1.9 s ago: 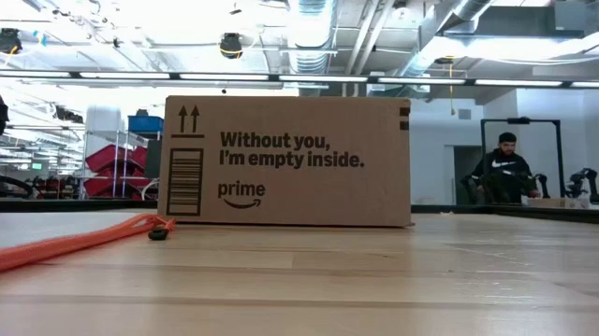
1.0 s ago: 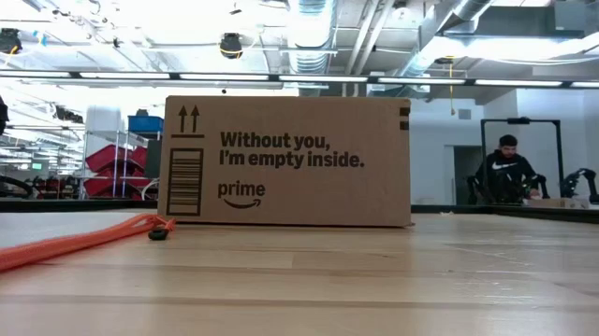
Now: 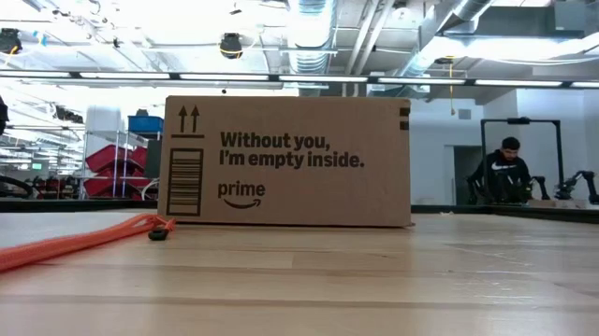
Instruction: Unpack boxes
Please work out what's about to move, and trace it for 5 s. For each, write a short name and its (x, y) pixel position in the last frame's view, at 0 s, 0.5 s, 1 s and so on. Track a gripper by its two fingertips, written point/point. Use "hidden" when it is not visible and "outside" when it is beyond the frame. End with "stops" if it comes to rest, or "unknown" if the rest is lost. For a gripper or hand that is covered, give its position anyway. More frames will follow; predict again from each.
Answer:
silver utility knife: hidden hidden hidden (318, 29) (285, 53) (262, 69) (256, 74) (256, 80) stops
left gripper: outside outside outside (243, 90)/(247, 88) (221, 104)/(226, 102) (209, 114)/(214, 112) stops
right gripper: outside outside outside (314, 8)/(322, 13) (281, 33)/(288, 37) (256, 50)/(263, 54) (248, 57)/(255, 60) (247, 63)/(254, 67) stops

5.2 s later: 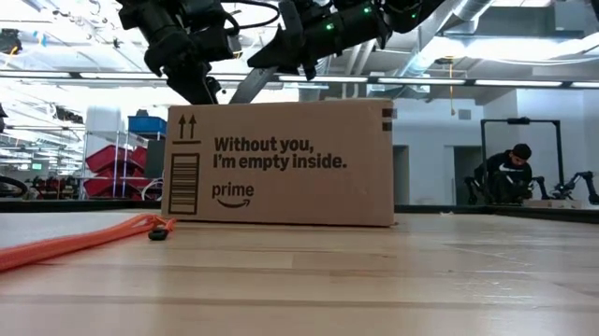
brown cardboard Prime box: (280, 163) (278, 163) (278, 163) (280, 163) (281, 162) (284, 162) (283, 162) (276, 162) (268, 164) (279, 165) (291, 162)
silver utility knife: (256, 79) (256, 79) (255, 77) (252, 77) (249, 76) (251, 79) (256, 88) (285, 88) (324, 91) (337, 90) (350, 80)
left gripper: (213, 116)/(219, 114) (229, 103)/(234, 100) (211, 119)/(216, 118) (209, 118)/(215, 116) (208, 116)/(214, 114) (208, 115)/(214, 113) (207, 116)/(212, 114) (197, 118)/(203, 116) (190, 119)/(196, 118) (197, 121)/(203, 119) (201, 123)/(207, 120)
right gripper: (247, 63)/(255, 66) (247, 62)/(255, 65) (246, 59)/(254, 63) (243, 59)/(250, 63) (239, 60)/(247, 63) (239, 65)/(246, 68) (240, 77)/(247, 80) (268, 80)/(276, 83) (311, 85)/(320, 87) (325, 90)/(327, 88) (339, 81)/(338, 77)

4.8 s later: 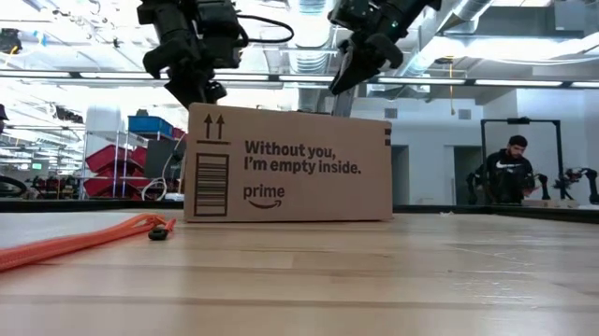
brown cardboard Prime box: (286, 166) (298, 155) (310, 143) (309, 151) (305, 163) stops
silver utility knife: (345, 90) (357, 67) (369, 44) (388, 35) (408, 30) (479, 55) (480, 106) (478, 141) (482, 171) (474, 178) (508, 209)
left gripper: (201, 121)/(207, 119) (200, 124)/(206, 122) (200, 127)/(206, 125) (209, 116)/(215, 113) (220, 101)/(225, 99) (247, 77)/(251, 74) (256, 62)/(260, 59) (252, 58)/(257, 55) (246, 56)/(252, 53) (247, 61)/(252, 59) (267, 89)/(272, 86)
right gripper: (333, 93)/(330, 89) (348, 64)/(349, 61) (362, 34)/(367, 33) (378, 24)/(392, 24) (395, 18)/(418, 20) (454, 44)/(469, 40) (455, 90)/(467, 93) (453, 126)/(467, 131) (455, 159)/(473, 163) (439, 124)/(459, 148) (438, 127)/(449, 144)

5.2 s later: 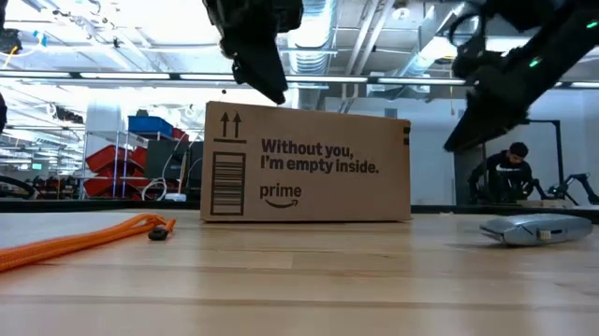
brown cardboard Prime box: (304, 165) (294, 166) (284, 168) stops
silver utility knife: (535, 230) (535, 230) (534, 230) (533, 230) (531, 214) (474, 119) (382, 40) (355, 28) hidden hidden hidden
left gripper: (279, 105)/(285, 102) (266, 102)/(272, 99) (253, 99)/(259, 97) (254, 93)/(259, 91) (257, 88)/(262, 86) (276, 74)/(281, 71) (316, 41)/(322, 32) (335, 19)/(343, 2) outside outside outside
right gripper: (445, 147)/(454, 152) (434, 140)/(442, 145) (422, 133)/(429, 138) (510, 187)/(486, 183) (597, 225)/(547, 215) (540, 133)/(500, 129) (416, 59)/(400, 61) (363, 39)/(370, 47) (372, 33)/(379, 37) (381, 26)/(387, 28) (387, 22)/(392, 22)

